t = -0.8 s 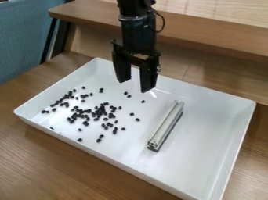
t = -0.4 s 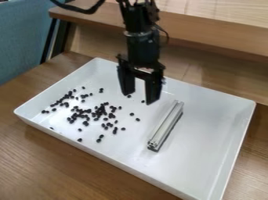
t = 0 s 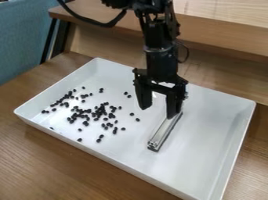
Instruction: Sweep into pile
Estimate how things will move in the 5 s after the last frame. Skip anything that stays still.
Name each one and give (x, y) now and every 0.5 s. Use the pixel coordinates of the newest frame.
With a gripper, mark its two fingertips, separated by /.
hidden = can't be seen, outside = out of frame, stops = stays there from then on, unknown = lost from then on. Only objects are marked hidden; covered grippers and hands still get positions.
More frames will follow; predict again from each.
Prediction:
silver aluminum bar: (166, 125) (166, 125) (166, 125) (165, 127) (140, 128) (122, 124) (104, 114) (89, 104) (84, 102) (80, 101) (80, 101)
small black beans: (89, 112) (89, 112) (89, 112) (89, 112) (88, 112) (86, 110) (80, 107) (72, 104) (69, 103) stops
black robot gripper: (146, 108)/(173, 117) (146, 123)/(172, 133) (152, 127)/(171, 135) (156, 130)/(170, 138) (131, 128)/(145, 136) (112, 123)/(125, 132) (96, 113)/(108, 121) (83, 105)/(93, 113) (75, 102)/(89, 111) (70, 100)/(88, 108) (72, 96)/(89, 101)

